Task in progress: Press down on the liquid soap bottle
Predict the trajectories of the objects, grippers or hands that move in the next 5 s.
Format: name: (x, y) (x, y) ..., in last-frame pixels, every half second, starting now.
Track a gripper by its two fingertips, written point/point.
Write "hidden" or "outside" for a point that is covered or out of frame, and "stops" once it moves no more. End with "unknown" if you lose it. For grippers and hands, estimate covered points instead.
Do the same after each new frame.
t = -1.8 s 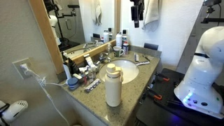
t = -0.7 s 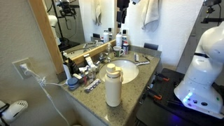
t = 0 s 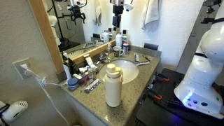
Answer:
gripper: (117, 27)/(115, 30) (115, 31)/(112, 34) (112, 35)/(109, 38) (111, 35)/(107, 39) (110, 37)/(107, 40) (109, 40)/(108, 41) (109, 43)/(109, 43) stops

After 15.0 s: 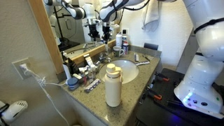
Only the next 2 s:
gripper: (106, 44)/(106, 44) (107, 44)/(107, 44) (106, 42)/(106, 42) (108, 41)/(108, 41) (111, 41)/(111, 41)

